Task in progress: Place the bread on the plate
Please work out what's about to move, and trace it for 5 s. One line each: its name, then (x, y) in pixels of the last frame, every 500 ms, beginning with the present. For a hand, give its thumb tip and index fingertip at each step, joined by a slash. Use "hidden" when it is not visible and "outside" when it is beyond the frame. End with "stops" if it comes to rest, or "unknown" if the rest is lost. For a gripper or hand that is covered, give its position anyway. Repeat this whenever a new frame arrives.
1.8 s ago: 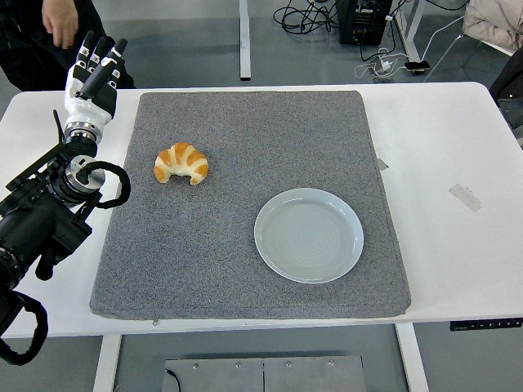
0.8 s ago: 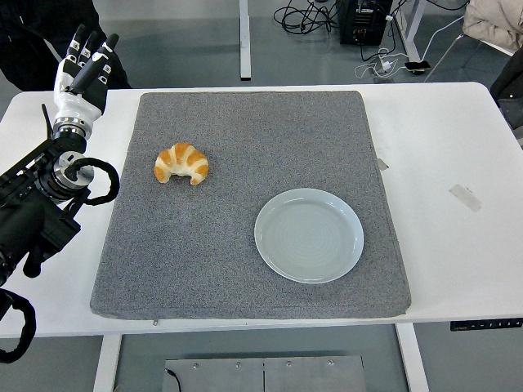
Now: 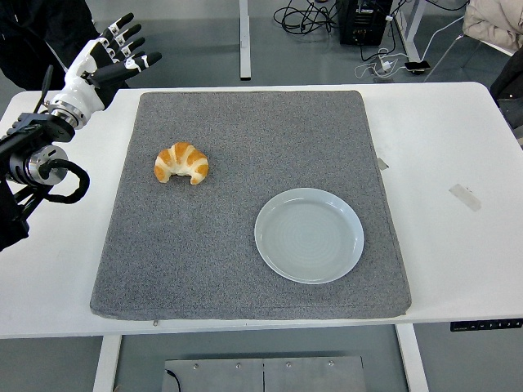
croissant: (181, 163) (181, 163) (181, 163) (181, 163) (181, 163) (181, 163) (182, 163) (183, 164) (182, 161) (182, 156) (195, 123)
black and white robot hand: (160, 56)/(132, 15) (169, 97)/(155, 37) (173, 142)/(178, 75) (172, 165)/(189, 100) (172, 173)/(194, 112) (175, 177)/(200, 120) (174, 180)/(199, 125) (181, 183)/(204, 139) (184, 179)/(204, 149) (185, 171)/(202, 146) (200, 139)/(217, 114)

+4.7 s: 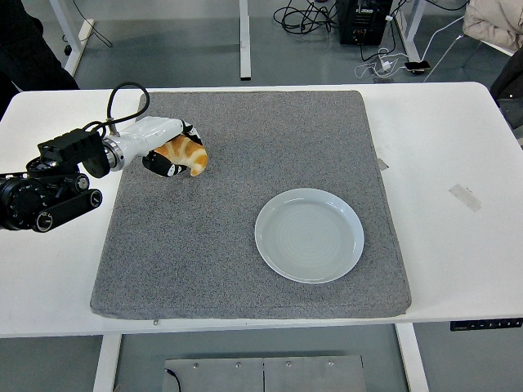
croissant: (182, 154) (203, 106) (263, 121) (303, 177) (319, 218) (313, 231) (308, 232) (308, 232) stops
black and white robot hand: (186, 168)/(203, 145) (209, 124)/(226, 97) (266, 138)/(290, 114) (303, 191)/(332, 173) (315, 229)/(346, 214) (309, 241)/(339, 227) (304, 243)/(333, 228) (303, 245)/(340, 221) (301, 245)/(353, 206) (291, 180)/(331, 118) (247, 73)/(239, 12)

